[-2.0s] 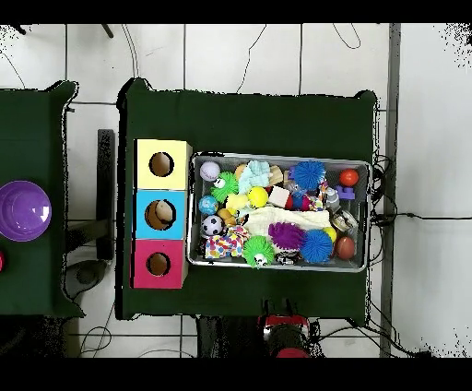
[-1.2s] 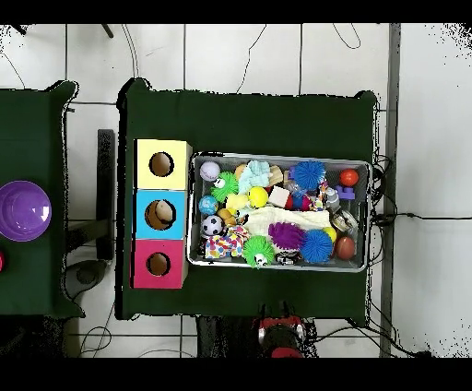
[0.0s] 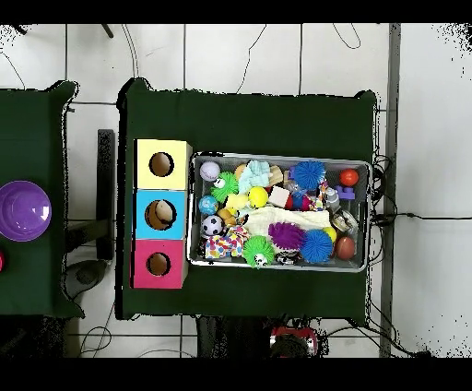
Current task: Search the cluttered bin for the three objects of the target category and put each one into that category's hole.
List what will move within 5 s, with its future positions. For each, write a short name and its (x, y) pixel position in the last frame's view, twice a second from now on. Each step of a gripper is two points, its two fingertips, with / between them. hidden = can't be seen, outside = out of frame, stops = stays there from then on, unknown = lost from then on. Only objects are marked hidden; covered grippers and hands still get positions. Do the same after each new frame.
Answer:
gripper: (290, 311)/(306, 311) (282, 301)/(297, 301) (272, 289)/(287, 290) (261, 279)/(276, 281) (252, 271)/(267, 273) (243, 266)/(258, 268) (228, 263)/(242, 266) (204, 263)/(218, 265) (199, 263)/(213, 266) (199, 263)/(213, 266) (190, 265)/(203, 268)

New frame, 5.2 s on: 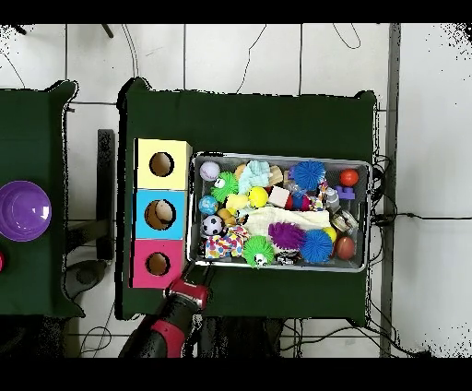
green spiky ball with eyes: (259, 252) (259, 252) (259, 252) (259, 252) (259, 251) (259, 250) (257, 249) (255, 249) (252, 249) (247, 251) (249, 252)
gripper: (198, 260)/(212, 263) (231, 251)/(244, 256) (268, 250)/(282, 255) (266, 249)/(281, 252) (267, 247)/(281, 251) (266, 247)/(280, 251) (262, 246)/(276, 250) (257, 245)/(271, 249) (251, 244)/(265, 248) (235, 248)/(249, 250) (240, 253)/(254, 256)

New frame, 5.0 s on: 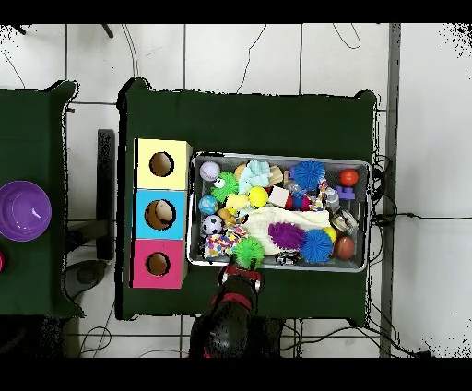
gripper: (240, 253)/(254, 256) (241, 255)/(256, 258) (241, 255)/(255, 257) (241, 253)/(255, 256) (240, 249)/(255, 251) (237, 245)/(252, 247) (232, 239)/(247, 241) (226, 232)/(241, 234) (224, 228)/(238, 229) stops

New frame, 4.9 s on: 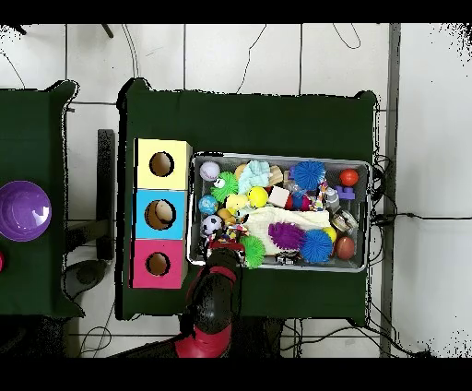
polka-dot cloth: (225, 239) (224, 239) (224, 239) (224, 240) (224, 240) (226, 239) (230, 239) (235, 237) (238, 233) (240, 229) (244, 226)
gripper: (224, 228)/(238, 228) (220, 231)/(234, 231) (220, 234)/(234, 234) (225, 236)/(235, 236) (232, 238)/(232, 238) (232, 238)/(232, 238) (237, 238)/(237, 238) (241, 236)/(241, 236) (239, 229)/(239, 229) (238, 221)/(238, 221) (241, 217)/(241, 217)

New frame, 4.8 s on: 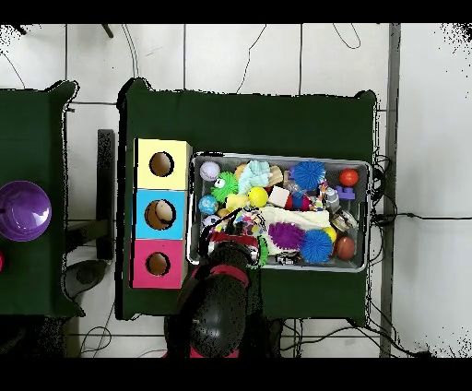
polka-dot cloth: (241, 227) (248, 224) (259, 209) (259, 197) (249, 184) (237, 174) (233, 172) (224, 171) (203, 174) (190, 178) (191, 180)
purple bowl: (22, 211) (24, 211) (26, 209) (32, 208) (33, 207) (36, 207) stops
gripper: (239, 219)/(239, 219) (248, 216)/(248, 216) (261, 203)/(261, 203) (263, 185)/(263, 185) (252, 172)/(252, 172) (243, 165)/(243, 165) (244, 161)/(244, 161) (235, 160)/(235, 160) (211, 164)/(211, 164) (193, 168)/(193, 168) (195, 169)/(195, 169)

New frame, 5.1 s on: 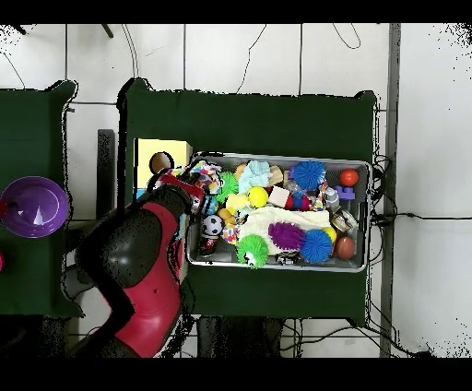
polka-dot cloth: (192, 181) (192, 186) (187, 189) (183, 190) (180, 189) (176, 186) (165, 177) (164, 172) (166, 169) stops
purple bowl: (38, 207) (38, 207) (38, 207) (40, 208) (40, 209) (10, 215) hidden hidden hidden hidden hidden
gripper: (196, 170)/(196, 170) (201, 174)/(201, 174) (189, 179)/(189, 179) (182, 181)/(182, 181) (178, 180)/(178, 180) (175, 178)/(175, 178) (166, 169)/(166, 169) (164, 162)/(164, 162) (167, 158)/(167, 158) (172, 156)/(172, 156) (173, 156)/(173, 156)

